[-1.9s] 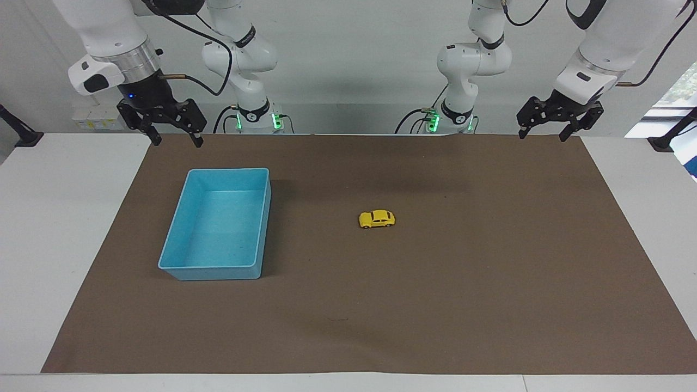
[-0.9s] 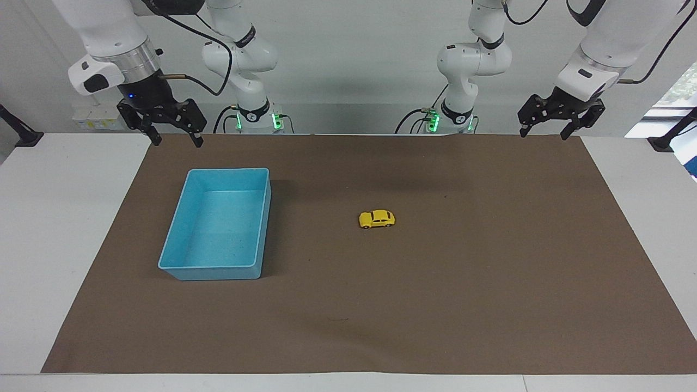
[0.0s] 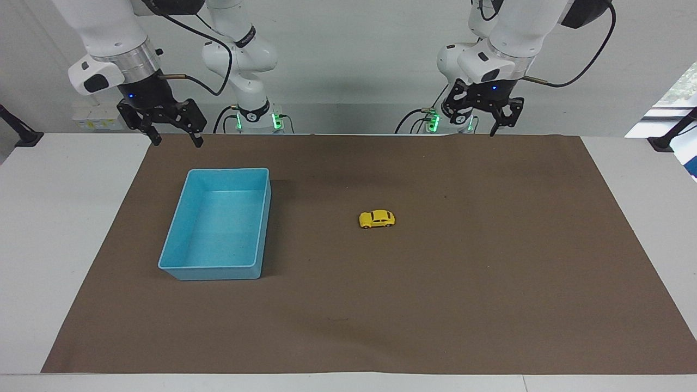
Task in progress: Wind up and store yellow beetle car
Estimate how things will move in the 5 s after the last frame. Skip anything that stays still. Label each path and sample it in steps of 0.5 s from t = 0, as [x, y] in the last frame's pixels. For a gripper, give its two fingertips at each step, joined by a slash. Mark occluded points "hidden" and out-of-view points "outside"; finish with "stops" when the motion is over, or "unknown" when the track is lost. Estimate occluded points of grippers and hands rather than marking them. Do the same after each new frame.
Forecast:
yellow toy beetle car: [377, 219] [377, 219] [377, 219] [377, 219] [377, 219] [377, 219] [377, 219] [382, 219] [391, 220] [409, 222] [426, 224]
robot's left gripper: [456, 122]/[493, 133] [446, 120]/[472, 145] [429, 145]/[442, 172] [402, 172]/[410, 199] [384, 190]/[391, 214] [378, 201]/[386, 224] [377, 209]/[381, 221] [379, 210]/[382, 221] [392, 212]/[395, 222] [411, 214]/[413, 225] [429, 217]/[431, 228]

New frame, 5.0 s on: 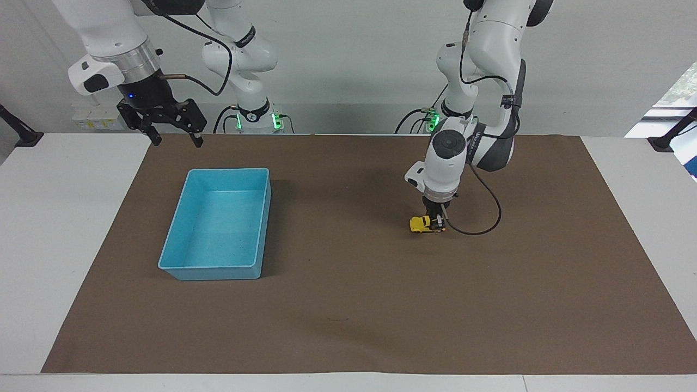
yellow toy beetle car: [427, 224] [433, 227] [357, 227] [300, 229] [285, 229] stops
robot's left gripper: [430, 217]/[433, 228] [447, 212]/[453, 232] [456, 202]/[471, 226] [471, 205]/[502, 223] [494, 195]/[532, 203] [508, 169]/[546, 172] [525, 151]/[565, 151] stops
robot's right gripper: [159, 142]/[198, 144] [159, 142]/[198, 144] [159, 142]/[198, 144] [159, 142]/[198, 144] [159, 142]/[198, 144] [159, 142]/[198, 144] [163, 142]/[202, 144] [184, 141]/[225, 134] [207, 147]/[240, 124] [249, 172]/[262, 144] [278, 202]/[283, 173]

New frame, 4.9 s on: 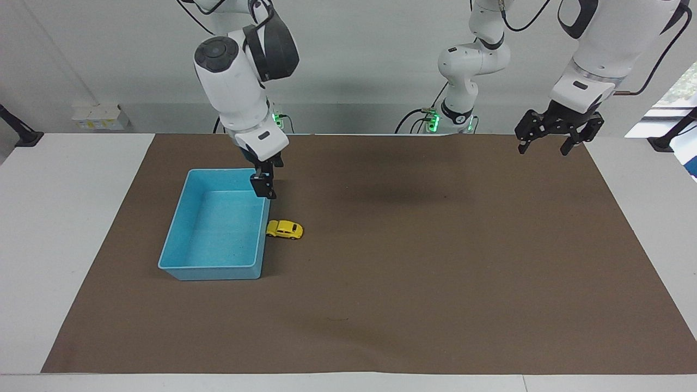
yellow toy beetle car: [284, 229] [284, 229] [284, 229] [284, 229] [284, 229] [286, 228] [294, 228] [301, 224] [280, 209] [241, 203] [226, 203]
robot's right gripper: [272, 196]/[278, 167] [286, 210]/[290, 183] [285, 217]/[287, 192] [277, 226]/[280, 202] [278, 234]/[282, 211] [282, 234]/[285, 221] [287, 236]/[290, 225] [302, 233]/[305, 221] [278, 216]/[282, 204] [230, 209]/[235, 196] [220, 209]/[225, 196]

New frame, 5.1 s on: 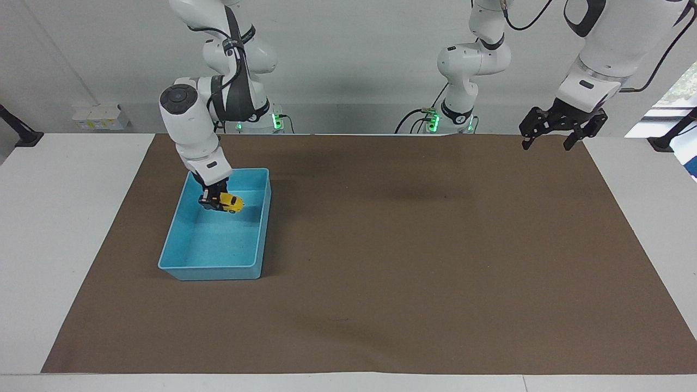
yellow toy beetle car: [224, 203] [231, 211] [235, 216] stops
robot's right gripper: [219, 209]/[224, 197] [229, 220]/[231, 209] [231, 222]/[233, 211] [228, 228]/[233, 206] [214, 219]/[223, 192] [204, 198]/[226, 173] [215, 167]/[249, 153] [214, 144]/[252, 139] [206, 149]/[244, 145] [195, 147]/[235, 143] [192, 148]/[233, 145]

